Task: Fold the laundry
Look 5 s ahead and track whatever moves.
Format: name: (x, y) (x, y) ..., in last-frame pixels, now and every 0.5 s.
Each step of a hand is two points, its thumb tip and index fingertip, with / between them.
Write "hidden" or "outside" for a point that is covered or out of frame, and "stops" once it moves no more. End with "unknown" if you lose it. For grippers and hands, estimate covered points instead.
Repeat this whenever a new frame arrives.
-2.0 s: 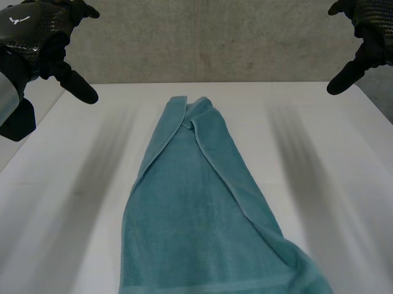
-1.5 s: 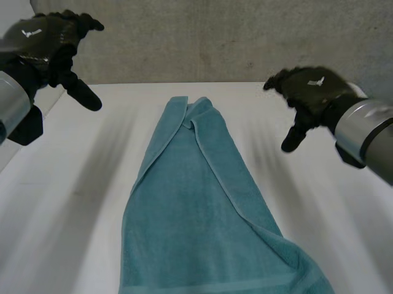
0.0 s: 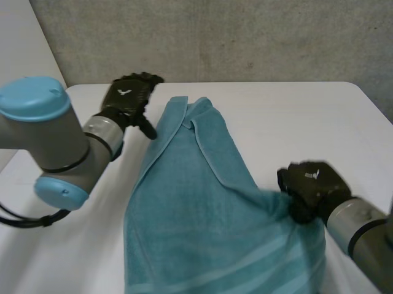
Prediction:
teal towel: (212, 219) (221, 209) (221, 140) (203, 108) (207, 158) (209, 161) (215, 162) (218, 166) (210, 139) (196, 88) (205, 142)
left robot hand: (154, 137)/(162, 80) (195, 134)/(206, 101) (179, 79)/(186, 51) (160, 103)/(166, 63) (148, 203)/(155, 144) (104, 210)/(109, 162) (80, 188)/(86, 156) (73, 166)/(79, 145) (76, 129)/(81, 108) (63, 93)/(63, 73) (60, 143)/(59, 124)
right robot hand: (294, 211)/(283, 189) (286, 187)/(268, 158) (300, 110)/(287, 82) (302, 86)/(296, 63) (297, 155)/(289, 135) (308, 163)/(298, 142) (323, 172)/(308, 150) (328, 168)/(312, 145) (322, 136)/(309, 111) (318, 112)/(308, 79) (312, 173)/(304, 128)

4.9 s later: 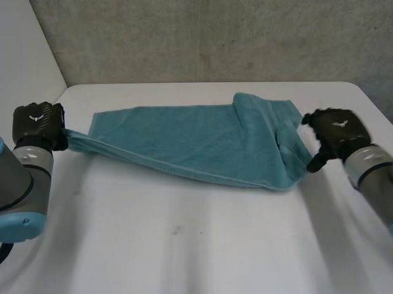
teal towel: (206, 142) (203, 143) (196, 143) (198, 144) (210, 156) (214, 169) (216, 158) (216, 158) (216, 158) (264, 165) (237, 163)
left robot hand: (64, 145)/(63, 126) (45, 137)/(44, 119) (48, 139)/(47, 121) (46, 145)/(45, 127) (34, 173)/(38, 157) (72, 154)/(79, 130) (99, 138)/(103, 97) (100, 153)/(102, 105) (101, 168)/(100, 113) (100, 171)/(99, 114) (94, 169)/(92, 113)
right robot hand: (310, 169)/(304, 121) (318, 190)/(305, 153) (292, 185)/(283, 157) (307, 171)/(300, 158) (375, 191)/(355, 168) (343, 156)/(330, 134) (314, 132)/(305, 102) (332, 151)/(325, 129) (351, 171)/(345, 155) outside (195, 138)/(172, 110)

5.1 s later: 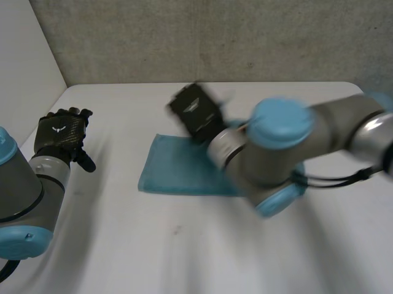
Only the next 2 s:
teal towel: (227, 162) (216, 165) (211, 164) (191, 160) (189, 165)
left robot hand: (93, 169)/(91, 113) (112, 171)/(114, 114) (155, 170)/(163, 115) (128, 161)/(131, 102) (163, 178)/(169, 127)
right robot hand: (195, 138)/(172, 110) (212, 157)/(196, 122) (268, 184)/(259, 159) (187, 159)/(169, 126) (204, 165)/(193, 118)

